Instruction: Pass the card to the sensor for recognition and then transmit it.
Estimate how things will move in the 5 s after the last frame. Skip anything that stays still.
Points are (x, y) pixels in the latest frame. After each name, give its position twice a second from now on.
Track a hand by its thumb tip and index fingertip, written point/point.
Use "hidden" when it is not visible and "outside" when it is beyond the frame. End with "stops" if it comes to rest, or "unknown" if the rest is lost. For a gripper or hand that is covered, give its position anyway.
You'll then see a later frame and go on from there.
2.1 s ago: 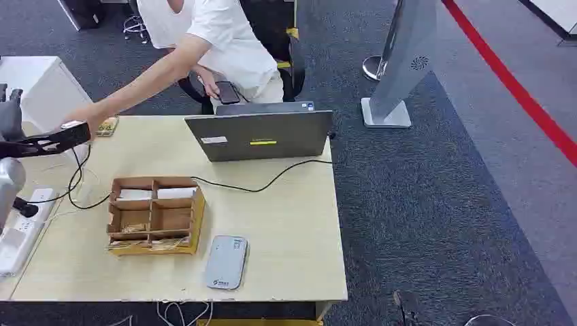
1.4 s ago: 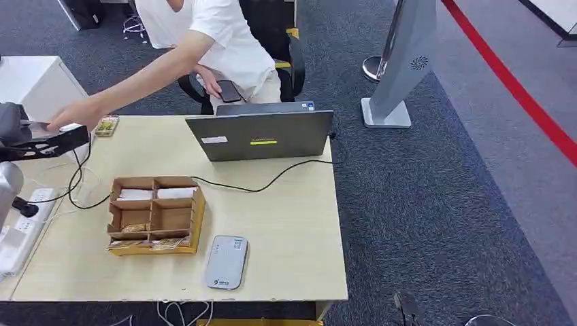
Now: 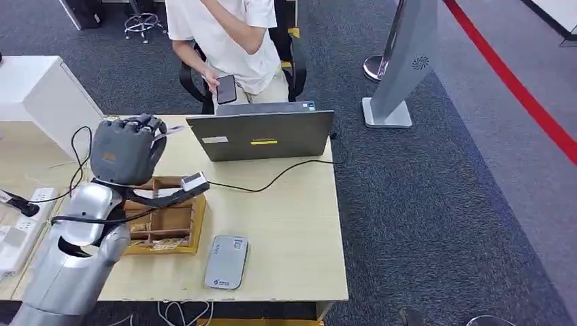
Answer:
white card: (169, 132) (214, 167) (226, 204) (227, 240) (231, 265) (230, 272) (230, 276) (220, 252) (210, 228) (164, 176) (74, 120)
left robot hand: (160, 139)/(160, 125) (202, 173)/(204, 161) (218, 210)/(221, 198) (220, 246)/(224, 235) (220, 270)/(224, 260) (218, 276)/(222, 266) (219, 282)/(223, 269) (208, 260)/(212, 247) (198, 238)/(200, 225) (152, 187)/(153, 173) (65, 130)/(63, 115)
human hand on the right: (204, 0)/(197, 0) (198, 1)/(192, 0) (194, 1)/(188, 0) (194, 1)/(188, 0) (195, 1)/(188, 0) (195, 1)/(188, 0) (194, 1)/(188, 0) (194, 1)/(188, 0) (195, 1)/(188, 0) (194, 1)/(188, 0) (171, 20)/(165, 23)

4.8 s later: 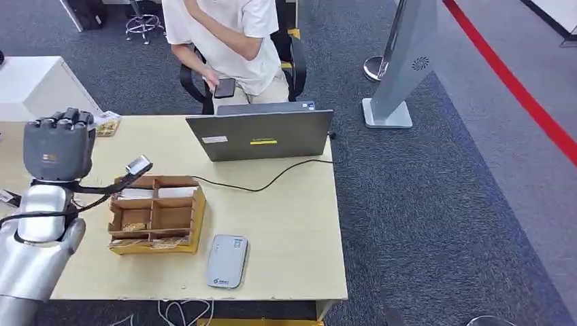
white card: (104, 119) (31, 122) (31, 123) (74, 130) (152, 134) (186, 134) stops
left robot hand: (93, 130)/(91, 116) (24, 130)/(20, 113) (21, 131)/(17, 117) (31, 144)/(25, 106) (77, 167)/(74, 116) (124, 198)/(123, 151) (147, 228)/(145, 185) (152, 259)/(157, 212) (150, 271)/(158, 219) (150, 263)/(153, 211) (154, 254)/(153, 204)
human hand on the right: (193, 1)/(187, 0) (137, 49)/(132, 57) (67, 99)/(54, 106) (81, 120)/(73, 127) (153, 124)/(147, 129) (185, 60)/(177, 64) (200, 7)/(192, 8) (210, 2)/(203, 0) (214, 3)/(206, 1) (213, 3)/(206, 1) (209, 3)/(202, 0)

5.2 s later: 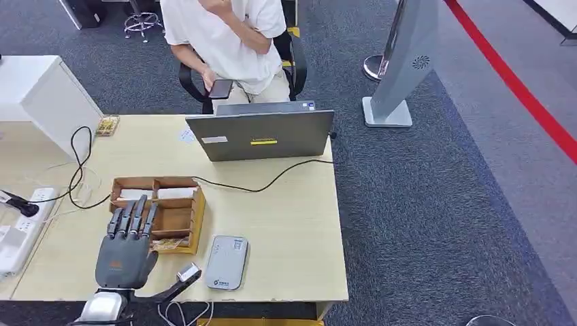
left robot hand: (156, 252)/(155, 204) (161, 254)/(163, 205) (170, 254)/(172, 206) (174, 252)/(177, 219) (178, 249)/(182, 233) (180, 249)/(185, 236) (180, 249)/(185, 236) (180, 249)/(186, 236) (183, 253)/(189, 226) (187, 258)/(192, 214) (185, 256)/(188, 209)

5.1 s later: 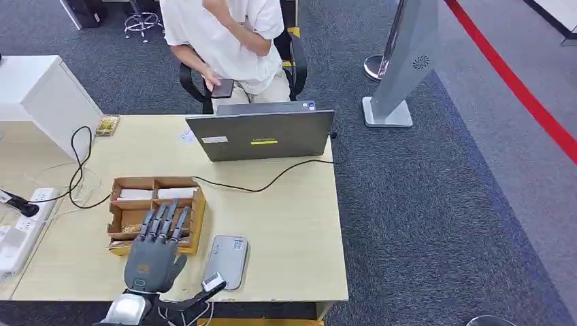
brown patterned card: (170, 242) (170, 242) (170, 242) (170, 242) (170, 242) (170, 243) (170, 244) (169, 239) hidden (158, 163) hidden
cardboard organizer box: (157, 215) (157, 215) (157, 215) (157, 215) (157, 215) (156, 219) (148, 226) stops
left robot hand: (184, 256)/(187, 208) (159, 252)/(160, 202) (162, 253)/(165, 204) (169, 256)/(173, 208) (173, 254)/(177, 220) (171, 249)/(175, 235) (171, 249)/(174, 235) (171, 244)/(173, 231) (167, 224)/(170, 210) (159, 179)/(162, 164) (108, 139)/(109, 124)
human hand on the right: (210, 2)/(203, 0) (211, 2)/(204, 0) (209, 2)/(202, 0) (209, 2)/(202, 0) (209, 2)/(202, 0) (210, 2)/(203, 0) (208, 2)/(201, 0) (206, 2)/(199, 0) (206, 2)/(199, 0) (206, 2)/(199, 0) (193, 17)/(185, 19)

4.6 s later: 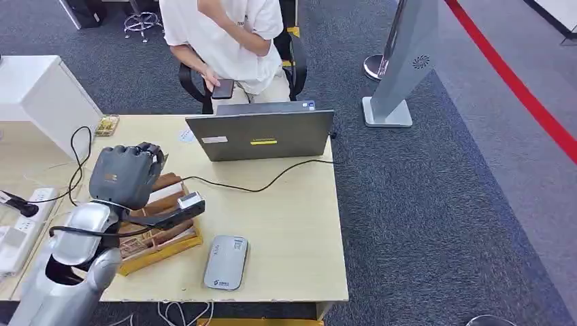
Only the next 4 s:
brown patterned card: (158, 163) hidden hidden hidden (47, 108) (74, 137) (102, 167) (113, 177) (128, 171)
left robot hand: (158, 168)/(160, 154) (96, 131)/(96, 116) (34, 95)/(32, 78) (37, 102)/(35, 86) (37, 115)/(34, 96) (28, 148)/(19, 111) (20, 182)/(5, 126) outside outside
human hand on the right: (206, 2)/(198, 0) (189, 21)/(182, 23) (173, 41)/(166, 47) (100, 72)/(96, 82) (49, 103)/(46, 116) (80, 133)/(77, 149) (112, 164)/(108, 182) (120, 176)/(121, 195) (135, 168)/(134, 185)

